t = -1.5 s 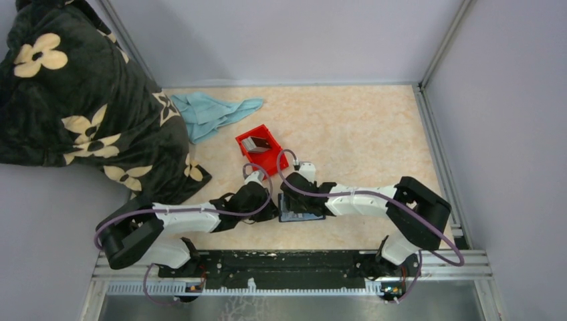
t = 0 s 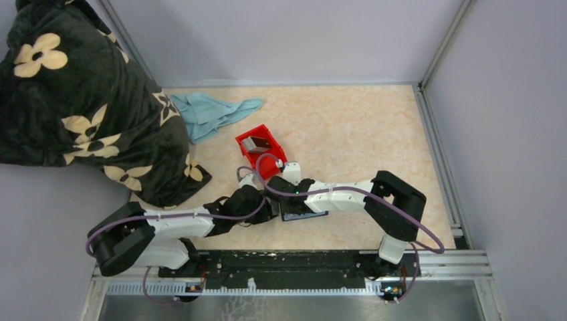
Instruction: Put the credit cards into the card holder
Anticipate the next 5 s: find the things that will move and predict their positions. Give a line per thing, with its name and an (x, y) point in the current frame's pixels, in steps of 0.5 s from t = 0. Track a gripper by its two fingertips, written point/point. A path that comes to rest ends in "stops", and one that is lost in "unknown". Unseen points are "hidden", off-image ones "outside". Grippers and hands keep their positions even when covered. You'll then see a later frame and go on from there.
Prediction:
robot's left gripper: (273, 214)/(277, 213) (275, 213)/(279, 211) (277, 212)/(279, 211) (279, 211)/(282, 210) (279, 211)/(282, 210) (278, 212)/(281, 211) (278, 213)/(279, 212) (283, 212)/(283, 212) (283, 213)/(283, 213) (288, 212)/(288, 212) (289, 213)/(289, 213)
robot's right gripper: (279, 207)/(302, 203) (282, 200)/(306, 197) (305, 208)/(327, 204) (316, 209)/(338, 207) (321, 199)/(337, 199) (329, 199)/(332, 199) (330, 198)/(331, 198) (330, 198)/(331, 198) (329, 198)/(330, 198) (315, 194)/(316, 193) (293, 204)/(294, 204)

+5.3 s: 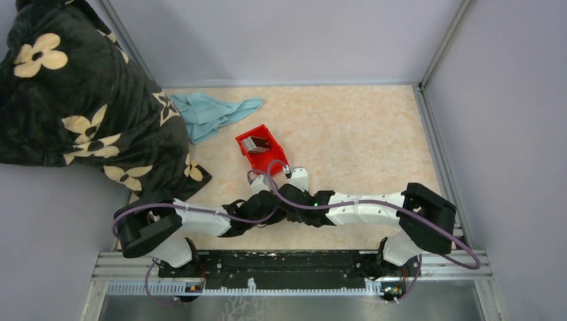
dark blue card holder: hidden hidden (299, 203) (304, 206) (301, 205) (297, 204) (290, 202) (289, 199) hidden hidden (300, 189)
robot's left gripper: (288, 214)/(288, 214) (285, 215)/(285, 215) (278, 218)/(278, 218) (274, 219)/(274, 219) (274, 219)/(274, 219) (275, 219)/(275, 219) (279, 216)/(279, 216) (282, 215)/(282, 215) (271, 218)/(271, 218) (264, 221)/(264, 221) (257, 224)/(257, 224)
robot's right gripper: (289, 210)/(290, 210) (282, 214)/(293, 211) (276, 220)/(287, 216) (293, 195)/(307, 193) (306, 200)/(320, 202) (296, 203)/(309, 206) (292, 202)/(302, 205) (290, 203)/(297, 204) (301, 197)/(302, 197) (307, 189)/(310, 189) (310, 201)/(313, 200)

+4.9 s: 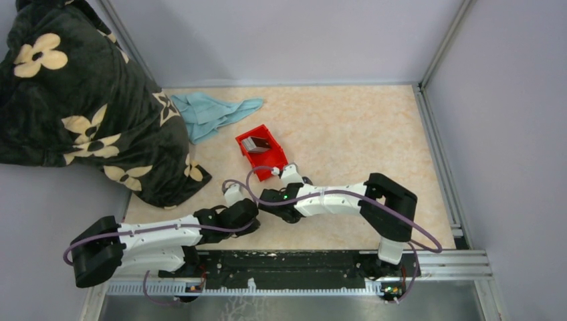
dark blue card holder: (300, 189) (300, 193) (308, 197) hidden (311, 202) stops
robot's left gripper: (258, 223)/(258, 223) (256, 224)/(256, 224) (262, 222)/(262, 222) (263, 219)/(263, 219) (260, 220)/(263, 219) (280, 216)/(285, 215) (299, 210)/(304, 208) (298, 209)/(303, 207) (293, 204)/(298, 202) (291, 198)/(295, 196) (292, 194)/(297, 192)
robot's right gripper: (311, 200)/(313, 199) (305, 208)/(315, 203) (311, 209)/(325, 202) (283, 221)/(307, 206) (300, 183)/(323, 181) (308, 189)/(324, 186) (316, 187)/(326, 185) (313, 187)/(324, 185) (317, 188)/(321, 187) stops

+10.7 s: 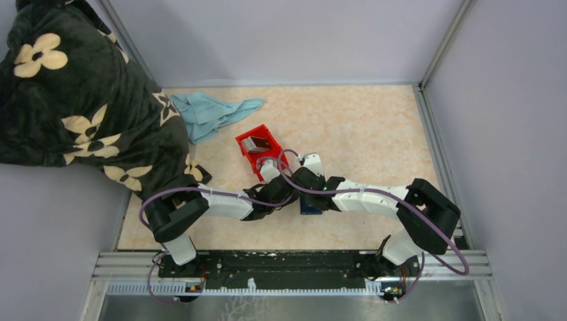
robot's left gripper: (296, 193)/(299, 191) (296, 193)/(299, 192) (295, 193)/(298, 191) (295, 193)/(298, 192) (295, 195)/(298, 193) (295, 216)/(300, 216) (307, 223)/(312, 222) stops
robot's right gripper: (313, 195)/(314, 195) (313, 195)/(314, 195) (313, 196)/(314, 196) (312, 197)/(313, 197) (314, 202)/(314, 202) (316, 204)/(316, 204) stops

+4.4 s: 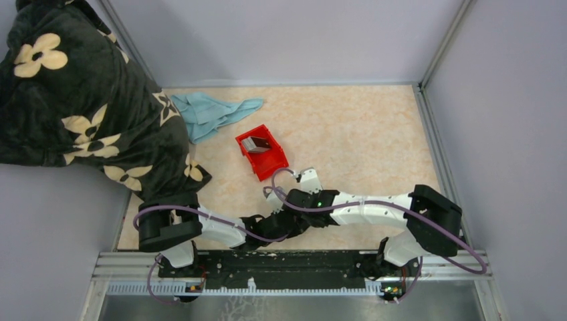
robot's right gripper: (316, 209)/(321, 207) (317, 206)/(321, 205) (318, 205)/(320, 204) (319, 205)/(320, 205) (320, 205)/(320, 205) (319, 206)/(319, 206) (317, 207)/(317, 206) (317, 207)/(318, 207) (316, 207)/(318, 206) (318, 202)/(319, 201) (324, 197)/(324, 197)

